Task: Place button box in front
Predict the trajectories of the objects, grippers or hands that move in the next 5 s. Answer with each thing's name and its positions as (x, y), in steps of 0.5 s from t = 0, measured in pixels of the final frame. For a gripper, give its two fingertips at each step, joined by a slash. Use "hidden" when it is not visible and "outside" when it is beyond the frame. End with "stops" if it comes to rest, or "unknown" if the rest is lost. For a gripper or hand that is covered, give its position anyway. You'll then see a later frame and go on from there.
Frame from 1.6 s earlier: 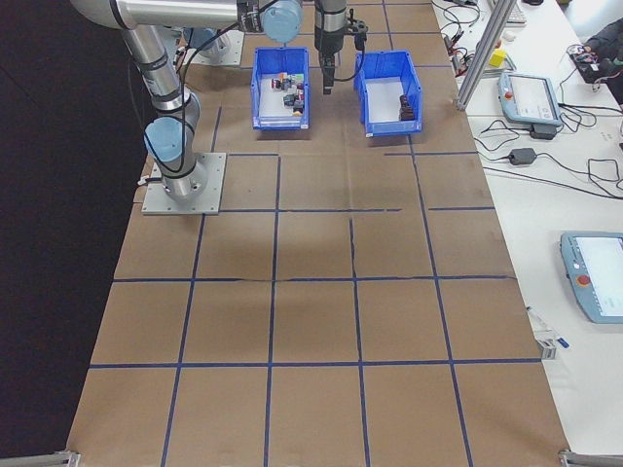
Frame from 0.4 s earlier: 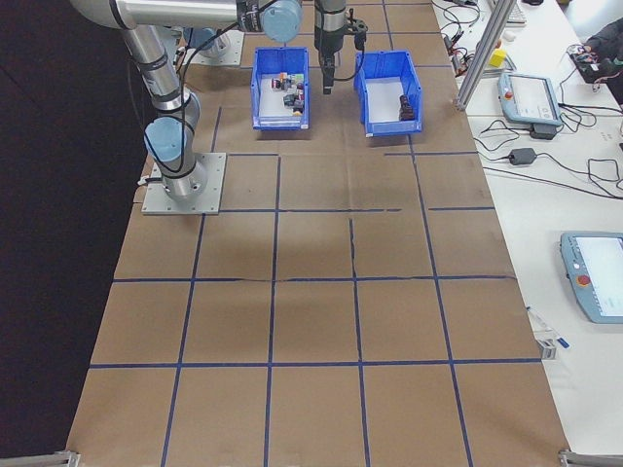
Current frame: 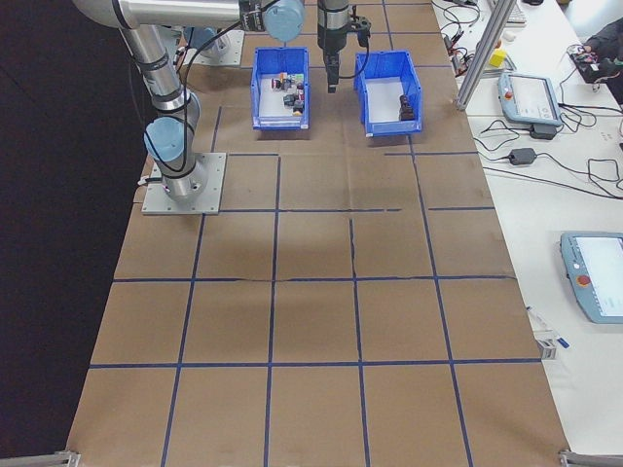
blue bin with dark cylinders: (388, 93) (388, 93) (388, 93) (388, 93) (388, 93) (388, 93) (388, 93) (389, 93) (390, 92) (392, 93) (403, 110)
robot's left gripper: outside outside outside outside outside (238, 18)/(261, 22) (241, 37)/(264, 39) (249, 58)/(272, 60) (247, 64)/(269, 66) (246, 68)/(267, 70) (250, 77)/(260, 78)
robot's right gripper: (330, 74)/(332, 93) (344, 77)/(355, 96) (354, 81)/(375, 95) (358, 73)/(384, 79) (354, 61)/(379, 63) (352, 63)/(376, 63) (349, 74)/(372, 73) (354, 82)/(371, 81) (361, 86)/(363, 86) (366, 83)/(368, 82) (379, 90)/(381, 90)

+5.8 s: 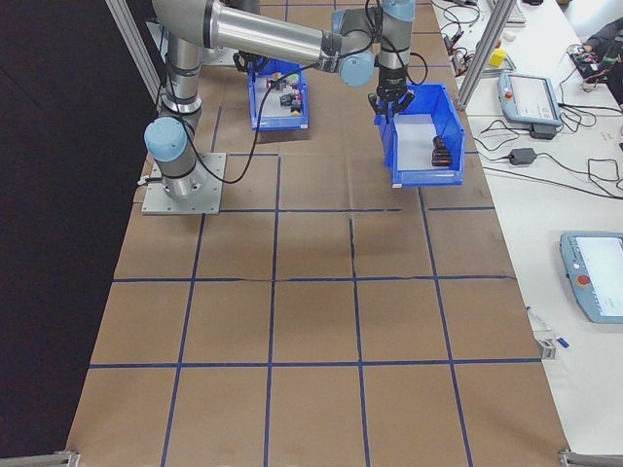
blue bin with colored buttons: (278, 89) (307, 72) (334, 62) (355, 70) (377, 77) (385, 83) (388, 87) (390, 92) stops
blue bin with dark cylinders: (421, 135) (412, 148) (405, 158) (404, 159) (404, 159) (402, 160) (399, 161) (397, 161) (373, 161) (345, 159) (331, 152)
robot's left gripper: (253, 82)/(253, 82) (272, 69)/(272, 69) (307, 53)/(308, 53) (345, 60)/(345, 60) (356, 78)/(356, 78) (358, 83)/(358, 83) (363, 81)/(370, 81) (356, 77)/(378, 76) (355, 60)/(377, 61) (341, 19)/(361, 27) outside
robot's right gripper: (387, 124)/(389, 123) (377, 138)/(379, 138) (369, 145)/(372, 145) (369, 146)/(371, 146) (369, 146)/(372, 146) (369, 146)/(371, 146) (369, 146)/(371, 146) (364, 147)/(367, 147) (337, 146)/(340, 146) (312, 146)/(315, 146) (298, 143)/(300, 143)

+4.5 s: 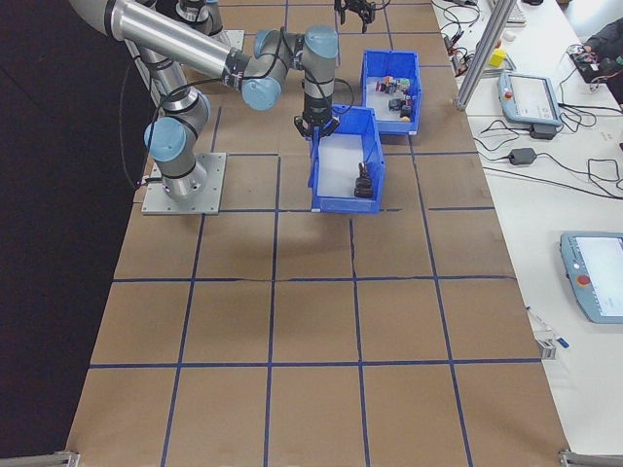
blue bin with dark cylinders: (347, 160) (332, 153) (317, 146) (309, 132) (304, 115) (301, 105) stops
robot's left gripper: (343, 22)/(363, 30) outside outside outside outside stops
robot's right gripper: (313, 145)/(316, 146) (298, 144)/(301, 144) (287, 134)/(290, 135) (280, 117)/(283, 117) (276, 102)/(279, 102) (275, 96)/(278, 96) (276, 98)/(278, 97) (271, 97)/(281, 96) (263, 93)/(286, 91) (268, 83)/(291, 81) (283, 81)/(307, 83)

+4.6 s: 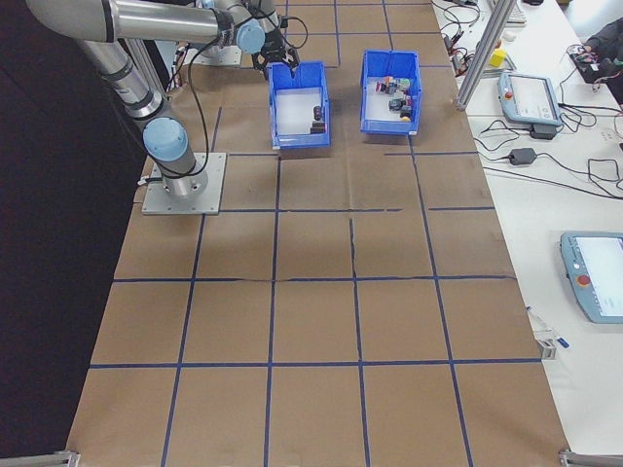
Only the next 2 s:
robot's right gripper: (269, 80)/(293, 79) (288, 81)/(311, 86) (306, 77)/(318, 93) (318, 61)/(318, 82) (320, 69)/(316, 89)

